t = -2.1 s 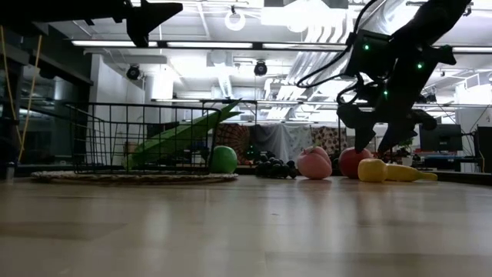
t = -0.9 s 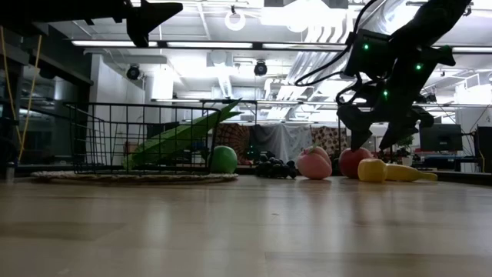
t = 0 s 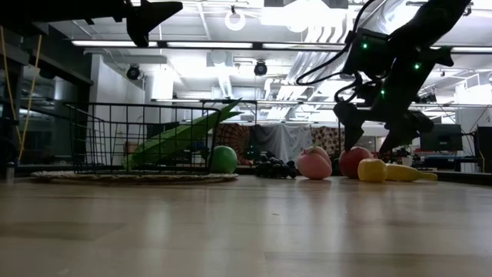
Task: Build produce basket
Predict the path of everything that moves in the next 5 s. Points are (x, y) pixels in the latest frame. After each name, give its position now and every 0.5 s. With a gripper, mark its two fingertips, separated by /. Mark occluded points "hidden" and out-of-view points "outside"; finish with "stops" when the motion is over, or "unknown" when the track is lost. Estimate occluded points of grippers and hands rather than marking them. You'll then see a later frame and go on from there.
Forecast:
small yellow bell pepper: (373, 171) (373, 171) (373, 171) (373, 171) (370, 164) (346, 128) (322, 92) (315, 75) (309, 60) (308, 55) (308, 52)
robot's right gripper: (347, 151)/(381, 153) (354, 170)/(390, 169) (352, 180)/(388, 179) (354, 181)/(386, 181) (367, 180)/(385, 179) (357, 156)/(370, 157) (315, 97)/(320, 103) (302, 75)/(303, 85) (301, 62)/(300, 73) (300, 57)/(299, 68) (299, 55)/(299, 65)

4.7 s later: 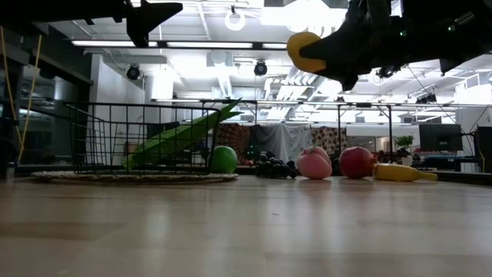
small yellow bell pepper: (308, 52) (308, 52) (308, 52) (308, 52) (308, 52) (308, 52) (305, 50) (267, 47) (217, 63) (203, 82) (204, 94)
robot's left gripper: (182, 5)/outside (182, 6)/outside (182, 5)/outside (180, 5)/outside (164, 7)/outside (142, 4)/outside (134, 4)/outside stops
robot's right gripper: (299, 55)/(299, 65) (299, 55)/(299, 65) (299, 54)/(299, 65) (299, 54)/(299, 65) (299, 55)/(299, 65) (299, 55)/(299, 65) (298, 51)/(297, 63) (261, 54)/(263, 64) (201, 67)/(209, 75) (195, 93)/(204, 100) (192, 98)/(202, 106)

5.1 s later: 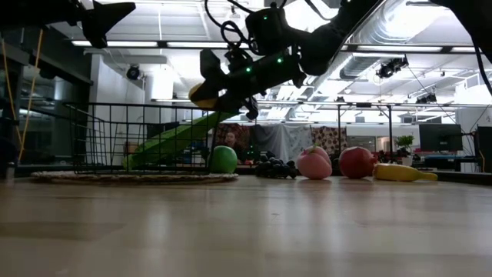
small yellow bell pepper: (204, 96) (198, 109) (172, 162) stops
yellow banana: (403, 173) (403, 173) (403, 173) (403, 173) (403, 173) (403, 173) (403, 173) (403, 173) (410, 157) (363, 106) (326, 66)
robot's left gripper: (135, 5)/outside (135, 5)/outside (135, 6)/outside (135, 6)/outside (143, 9)/outside (155, 12)/outside stops
robot's right gripper: (192, 98)/(202, 106) (188, 98)/(202, 109) (222, 86)/(236, 90) (312, 59)/(316, 75) (323, 74)/(334, 87) (373, 150)/(393, 148) (386, 175)/(406, 169) (389, 180)/(406, 175) (403, 167)/(410, 164) (331, 92)/(337, 96) (316, 58)/(318, 64)

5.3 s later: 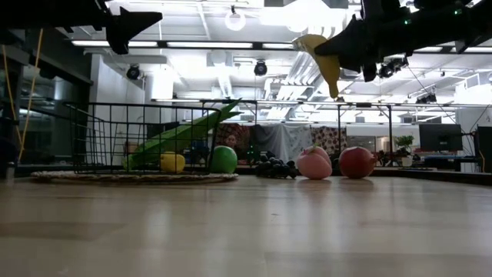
yellow banana: (323, 60) (321, 56) (318, 56) (292, 63) (234, 74) (188, 86) (182, 109) (171, 136) (163, 158) stops
robot's left gripper: (161, 15)/outside (162, 17)/outside (161, 15)/outside (160, 10)/outside (159, 3)/outside outside outside outside outside (162, 6)/outside (166, 11)/outside
robot's right gripper: (315, 53)/(316, 60) (315, 50)/(315, 57) (314, 51)/(314, 58) (306, 53)/(306, 60) (224, 63)/(227, 67) (178, 92)/(182, 93) (180, 106)/(186, 106) (192, 83)/(200, 85) (284, 41)/(286, 53) (319, 36)/(318, 51) (318, 37)/(318, 52)

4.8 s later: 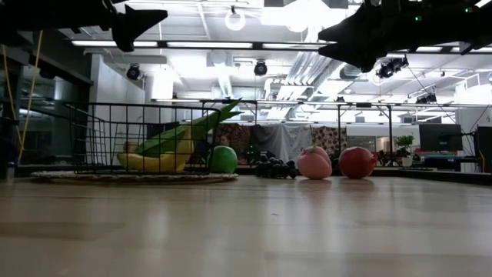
robot's left gripper: (167, 12)/outside (167, 11)/outside (167, 13)/outside (167, 14)/outside (167, 12)/outside (167, 7)/outside (166, 4)/outside (165, 1)/outside outside outside outside
robot's right gripper: (318, 37)/(318, 52) (318, 40)/(319, 54) (319, 55)/(322, 66) (320, 69)/(329, 79) (320, 70)/(329, 78) (320, 69)/(328, 78) (317, 68)/(332, 82) (318, 68)/(332, 81) (317, 67)/(330, 81) (300, 95)/(318, 106) (293, 140)/(313, 135)

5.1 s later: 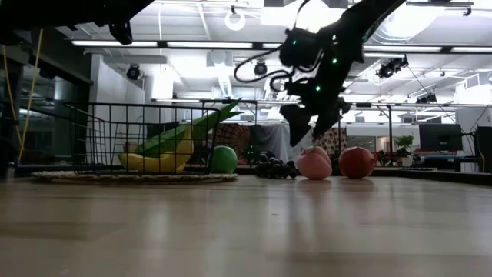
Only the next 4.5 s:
pink peach: (314, 164) (320, 163) (325, 160) (326, 141) (308, 108) (304, 84) (298, 64) (261, 64) (210, 81) (201, 99)
robot's left gripper: outside outside outside outside (159, 3)/(159, 3) (160, 6)/(160, 6) (162, 11)/(162, 11) (161, 6)/(161, 6) stops
robot's right gripper: (293, 145)/(315, 138) (302, 164)/(327, 156) (308, 167)/(332, 160) (316, 138)/(332, 129) (293, 76)/(298, 90) (294, 48)/(293, 64) (294, 49)/(293, 67) (254, 48)/(261, 60) (190, 74)/(202, 81) (189, 91)/(202, 97)

